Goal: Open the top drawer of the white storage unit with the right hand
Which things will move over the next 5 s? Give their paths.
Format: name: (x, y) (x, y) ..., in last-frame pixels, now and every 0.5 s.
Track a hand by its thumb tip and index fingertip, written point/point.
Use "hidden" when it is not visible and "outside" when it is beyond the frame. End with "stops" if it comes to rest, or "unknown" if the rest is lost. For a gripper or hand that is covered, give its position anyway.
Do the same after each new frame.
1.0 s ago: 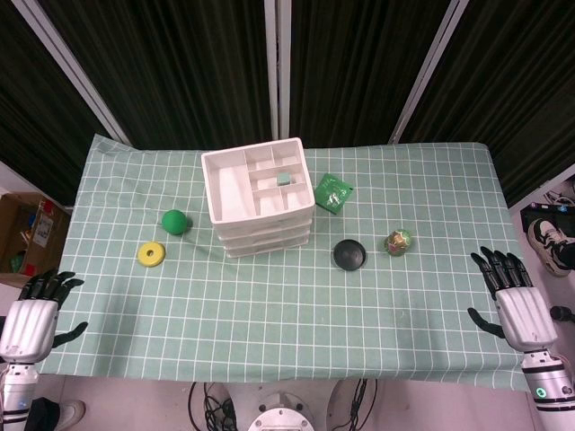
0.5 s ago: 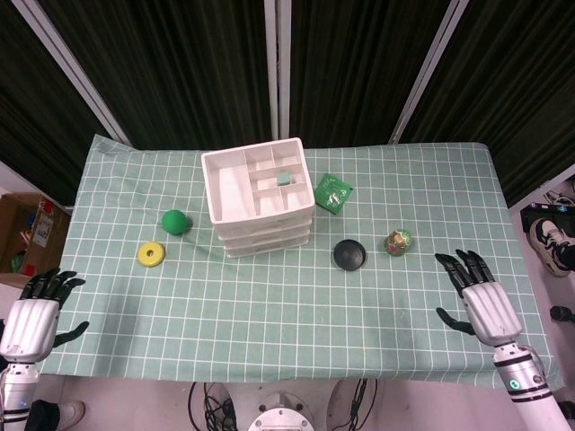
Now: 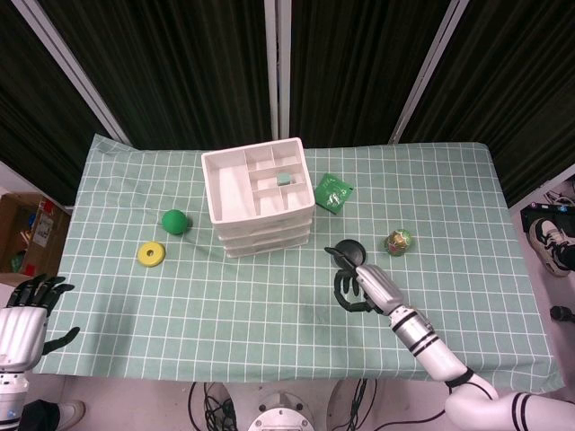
clear plastic drawer: (260, 197) (260, 197) (259, 196) (255, 199) (257, 213) (258, 215) (258, 215) (258, 215) (259, 235) (263, 250) (266, 257)
small teal patterned packet: hidden hidden hidden hidden (269, 226) (269, 226) (269, 226) (269, 226) (271, 246) (277, 260) (279, 266)
right robot hand: (337, 292)/(325, 249) (286, 280)/(275, 235) (264, 273)/(251, 231) (259, 272)/(244, 234) (263, 282)/(245, 252) (278, 296)/(258, 255) (294, 276)/(279, 226) (296, 263)/(282, 224) (299, 276)/(287, 254) (309, 292)/(293, 265) (306, 290)/(287, 259)

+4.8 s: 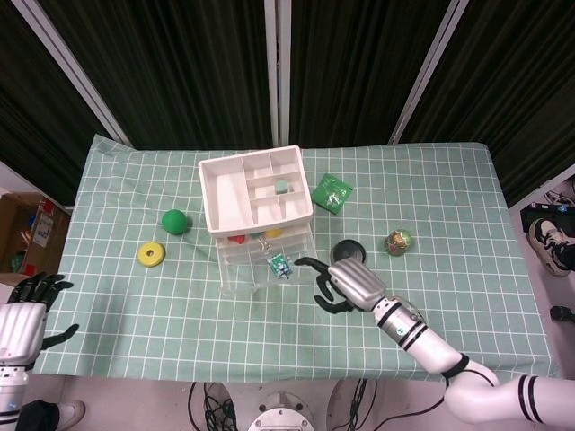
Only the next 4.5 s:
small teal patterned packet: (279, 266) (279, 266) (279, 266) (279, 266) hidden hidden (296, 260) (357, 307) (317, 312) (314, 312)
left robot hand: (78, 325)/(74, 285) (72, 331)/(65, 290) (67, 335)/(59, 294) (66, 334)/(57, 293) (66, 332)/(57, 291) (66, 331)/(58, 290) (74, 326)/(67, 285) (85, 322)/(80, 282) stops
right robot hand: (314, 297)/(295, 263) (293, 279)/(275, 253) (273, 268)/(256, 248) (266, 266)/(249, 248) (266, 268)/(249, 255) (265, 269)/(249, 258) (286, 267)/(274, 246) (347, 313)/(342, 294) (315, 321)/(304, 311) (344, 307)/(315, 281)

